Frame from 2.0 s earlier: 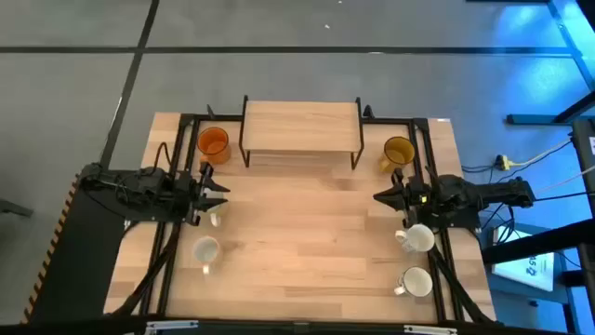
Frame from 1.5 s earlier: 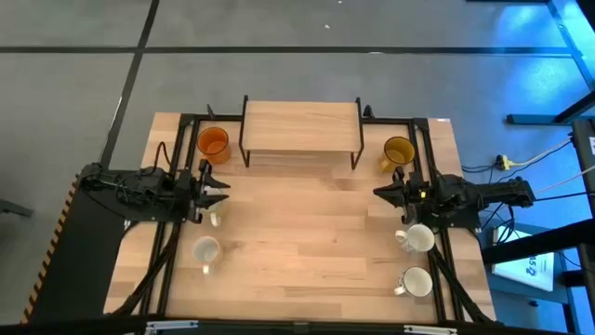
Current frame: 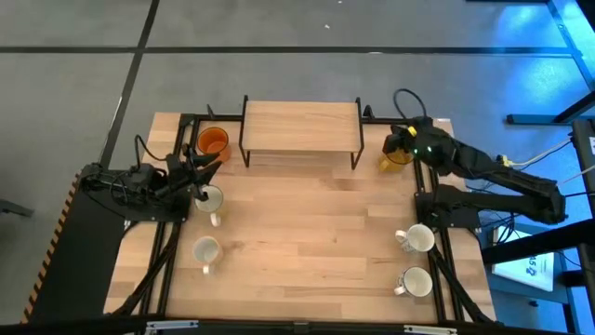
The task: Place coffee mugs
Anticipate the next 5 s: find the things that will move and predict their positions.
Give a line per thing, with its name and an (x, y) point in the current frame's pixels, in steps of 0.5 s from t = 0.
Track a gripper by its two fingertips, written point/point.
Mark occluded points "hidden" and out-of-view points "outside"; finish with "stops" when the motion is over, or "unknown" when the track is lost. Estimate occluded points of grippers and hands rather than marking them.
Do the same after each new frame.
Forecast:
mustard yellow mug: (397, 154) (397, 154) (397, 154) (397, 154) (397, 154) (401, 152) (403, 129) (375, 106) (358, 102) (344, 102) (346, 104)
robot's right gripper: (391, 127)/(392, 127) (391, 141)/(391, 141) (385, 150)/(394, 149) (384, 154)/(394, 151) (384, 155)/(390, 153) (388, 154)/(389, 153) (391, 131)/(391, 131) (374, 108)/(374, 108) (344, 110)/(344, 110) (336, 117)/(336, 116) (340, 114)/(340, 114)

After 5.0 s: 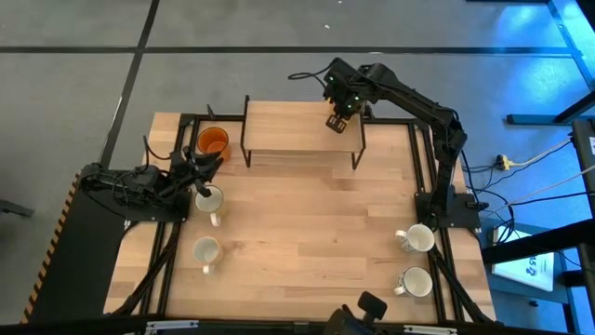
robot's left gripper: (221, 153)/(224, 159) (222, 154)/(225, 160) (222, 154)/(225, 160) (222, 154)/(225, 160) (221, 152)/(223, 158) (230, 153)/(233, 160) (224, 153)/(229, 157) (215, 137)/(222, 140) (204, 134)/(213, 137) (215, 146)/(223, 151) (217, 150)/(224, 156)
robot's right gripper: (340, 114)/(340, 114) (339, 115)/(339, 115) (339, 116)/(339, 116) (337, 113)/(340, 108) (331, 116)/(338, 106) (324, 167)/(327, 156) (339, 184)/(341, 172) (340, 182)/(343, 170) (341, 173)/(345, 162) stops

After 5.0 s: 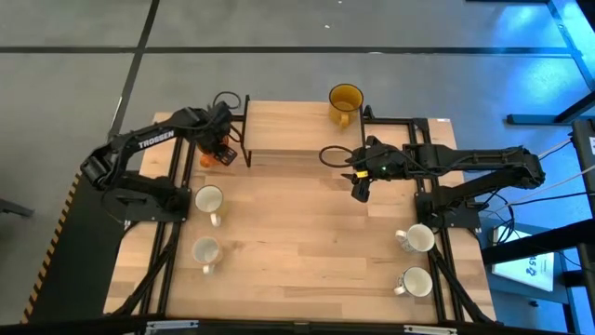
orange mug: (214, 146) (214, 146) (209, 150) (205, 130) (224, 106) (259, 103) (282, 106) (301, 109) (307, 108) stops
robot's left gripper: (217, 150)/(224, 156) (217, 153)/(222, 157) (218, 152)/(218, 153) (217, 130)/(218, 130) (228, 104)/(229, 105) (263, 102)/(264, 102) (292, 104)/(292, 105) (308, 109)/(309, 110) (311, 108)/(313, 110) (312, 107)/(316, 110) (315, 104)/(320, 108)
robot's right gripper: (342, 175)/(346, 163) (342, 175)/(345, 163) (342, 174)/(345, 163) (342, 174)/(345, 163) (345, 174)/(349, 162) (354, 175)/(359, 164) (359, 175)/(365, 165) stops

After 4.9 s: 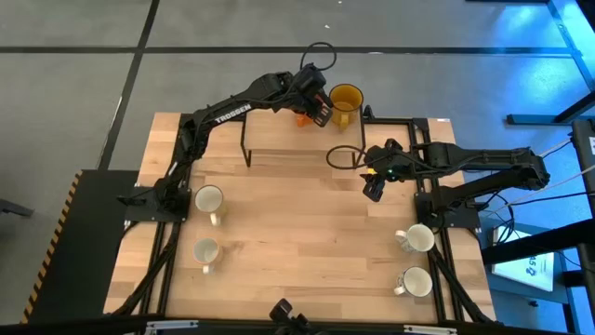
robot's left gripper: (315, 104)/(319, 107) (308, 96)/(314, 102) (286, 111)/(292, 118) (284, 113)/(290, 116) (293, 119)/(299, 123) (295, 136)/(298, 141) (243, 156)/(248, 164) (214, 165)/(219, 174) (205, 184)/(209, 192) (203, 185)/(207, 193) (208, 188)/(212, 197)

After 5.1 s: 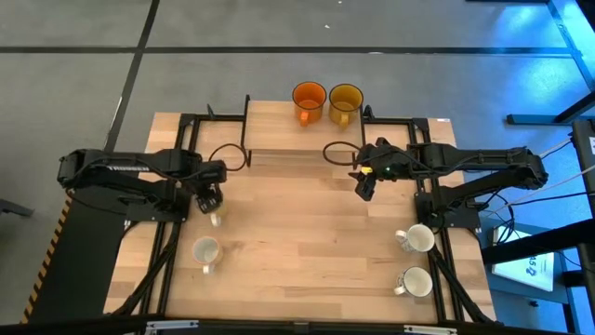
pale yellow mug with white handle: (212, 204) (213, 205) (222, 194) (240, 155) (256, 113) (260, 109) (265, 105) stops
robot's left gripper: (207, 189)/(211, 198) (208, 195)/(209, 196) (222, 183)/(223, 184) (236, 140)/(237, 141) (249, 95)/(250, 96) (256, 98)/(257, 99) (260, 94)/(261, 95) (260, 97)/(261, 98) (260, 93)/(263, 97) (260, 89)/(264, 94) (264, 87)/(266, 93)

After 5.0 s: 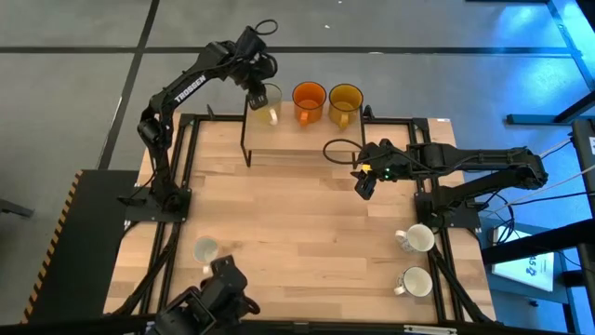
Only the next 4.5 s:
robot's left gripper: (264, 87)/(266, 93) (270, 87)/(270, 89) (272, 83)/(272, 85) (272, 81)/(273, 88) (271, 76)/(273, 84) (264, 134)/(264, 143) (237, 165)/(237, 174) (237, 167)/(237, 175) (240, 167)/(240, 175) (242, 167)/(242, 176)
robot's right gripper: (351, 173)/(357, 164) (351, 173)/(357, 164) (351, 173)/(357, 163) (351, 173)/(357, 163) (351, 173)/(357, 163) (342, 189)/(346, 179) (349, 216)/(354, 210) (391, 234)/(401, 230) (401, 231)/(414, 231) (402, 230)/(414, 232)

